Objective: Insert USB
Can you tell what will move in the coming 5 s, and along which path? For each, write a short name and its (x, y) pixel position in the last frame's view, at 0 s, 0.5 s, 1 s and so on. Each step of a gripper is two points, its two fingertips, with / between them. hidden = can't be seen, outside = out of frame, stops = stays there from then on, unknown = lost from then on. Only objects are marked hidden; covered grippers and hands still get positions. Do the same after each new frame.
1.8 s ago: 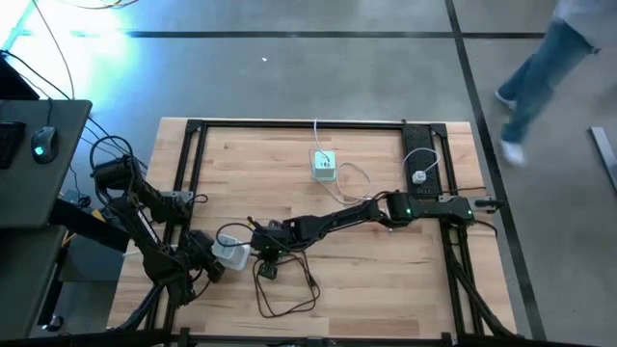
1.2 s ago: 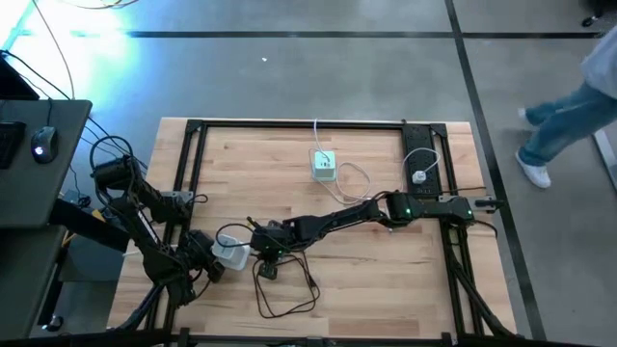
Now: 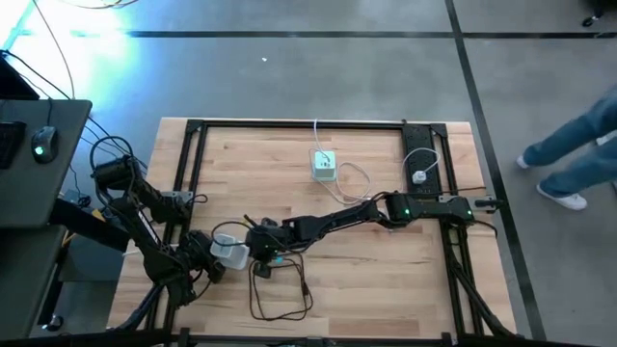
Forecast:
coiled black USB cable: (281, 287) (281, 285) (284, 279) (288, 273) stops
robot's left gripper: (224, 253)/(224, 253) (224, 253)/(224, 253) (225, 254)/(225, 254) (225, 255)/(225, 255) (225, 254)/(225, 254) (225, 254)/(225, 254) (229, 254)/(229, 254) (222, 257)/(222, 257) (223, 238)/(223, 238) (222, 188)/(222, 188) (251, 197)/(251, 197)
robot's right gripper: (247, 254)/(248, 251) (248, 256)/(249, 249) (247, 253)/(248, 242) (262, 248)/(262, 240) (262, 250)/(262, 247) (260, 249)/(260, 247) (258, 249)/(258, 249) (260, 253)/(260, 242) (299, 227)/(298, 216) (339, 205)/(339, 197) (371, 187)/(371, 179)

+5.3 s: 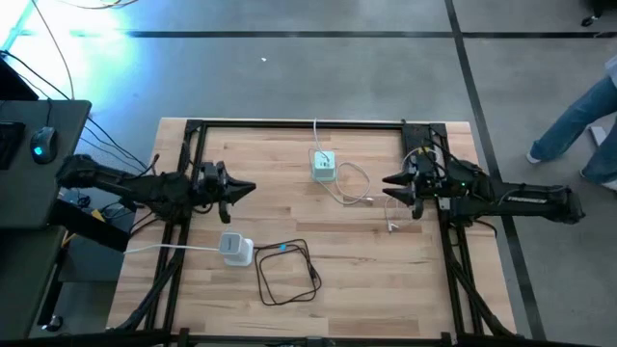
robot's left gripper: (256, 186)/(256, 186) (257, 188)/(257, 188) (257, 194)/(257, 194) (254, 193)/(254, 193) (240, 184)/(240, 184) (238, 181)/(238, 181) (239, 185)/(239, 185) (239, 185)/(239, 185) (239, 184)/(239, 184) (244, 200)/(244, 200) (244, 200)/(244, 200)
robot's right gripper: (382, 189)/(381, 180) (384, 194)/(383, 186) (380, 202)/(380, 195) (383, 202)/(383, 195) (389, 198)/(388, 191) (389, 197)/(388, 189) (389, 200)/(387, 193) (391, 211)/(388, 204) stops

